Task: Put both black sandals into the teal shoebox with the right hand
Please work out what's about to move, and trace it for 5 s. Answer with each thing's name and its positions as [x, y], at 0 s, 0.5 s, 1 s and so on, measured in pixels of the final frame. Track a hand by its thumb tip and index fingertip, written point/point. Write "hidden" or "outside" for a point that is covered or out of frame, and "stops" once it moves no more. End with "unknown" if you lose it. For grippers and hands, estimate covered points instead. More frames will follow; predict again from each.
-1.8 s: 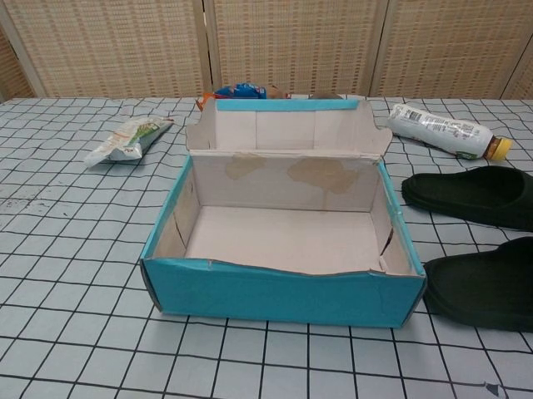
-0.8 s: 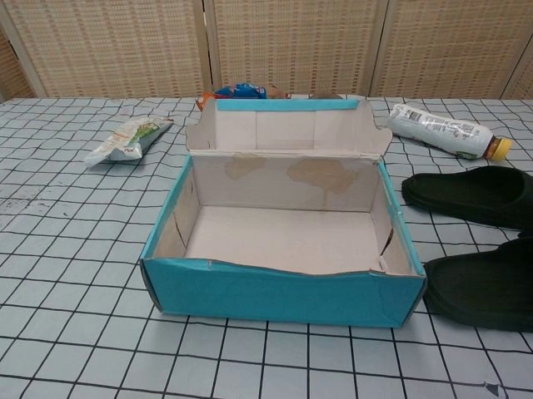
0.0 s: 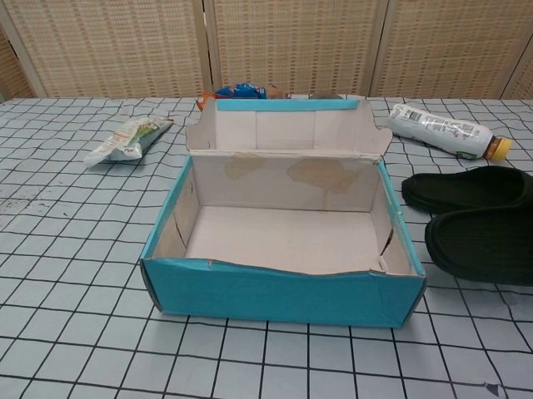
black sandal: [493, 244] [480, 201] [346, 201] [295, 228] [295, 239] [296, 248] [292, 256] stops
teal shoebox: [285, 220] [285, 220] [285, 220] [287, 223] [296, 222] [298, 224] [294, 227] stops
five-fingered robot hand: outside outside [359, 230]/[324, 150] [334, 255]/[301, 172] [327, 265]/[297, 189] [330, 272]/[292, 192] [338, 260]/[293, 168] [418, 205]/[374, 108] [530, 182]/[494, 89] [531, 214]/[505, 136] [525, 221]/[492, 160]

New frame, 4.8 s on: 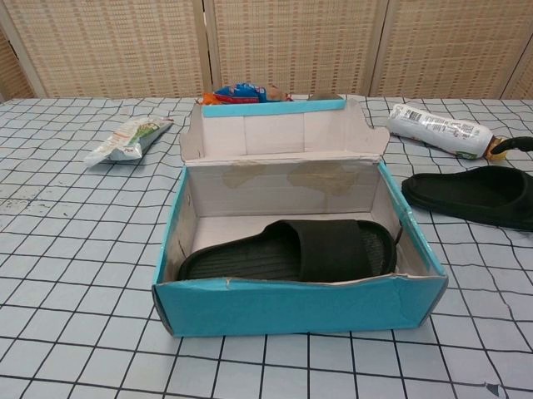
black sandal: [290, 257] [290, 257] [290, 257] [290, 257] [290, 257] [290, 257] [290, 258] [297, 262] [318, 259] [339, 253] [343, 247]
black sandal: [482, 197] [486, 200] [488, 159] [456, 102] [384, 90] [299, 123] [251, 164] [254, 194] [281, 203] [304, 204] [303, 185]
teal shoebox: [294, 227] [294, 227] [294, 227] [294, 227] [294, 227] [294, 227] [294, 227] [298, 229] [317, 225] [339, 220] [342, 211]
five-fingered robot hand: [530, 219]/[491, 152] [518, 224]/[494, 172] [528, 182]/[508, 130] [505, 130]/[487, 64] [438, 126]/[394, 42] [353, 161]/[312, 75] [299, 199]/[263, 121] [295, 225]/[255, 156] [313, 236]/[276, 173] [330, 235]/[297, 175] [328, 216]/[296, 119]

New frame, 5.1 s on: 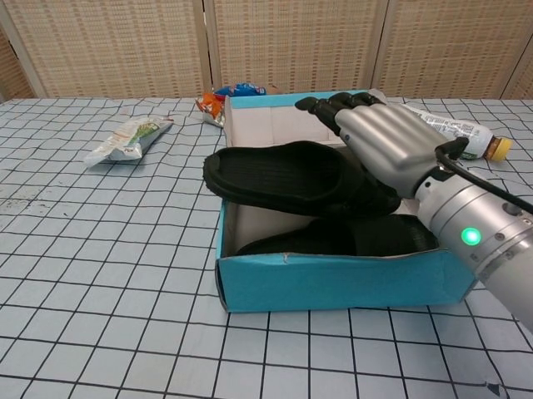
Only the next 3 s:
black sandal: [343, 245] [343, 245] [343, 245] [343, 247] [354, 246] [360, 245] [361, 245]
black sandal: [301, 180] [301, 182] [301, 184] [306, 195] [329, 206] [334, 197] [335, 195]
teal shoebox: [342, 209] [342, 209] [342, 209] [342, 211] [354, 208] [358, 206] [359, 206]
five-fingered robot hand: [326, 211]/[295, 105] [291, 209]/[262, 106] [281, 199]/[251, 167] [284, 230]/[256, 195] [300, 240]/[279, 219] [302, 225]/[279, 201] [418, 170]/[388, 119]

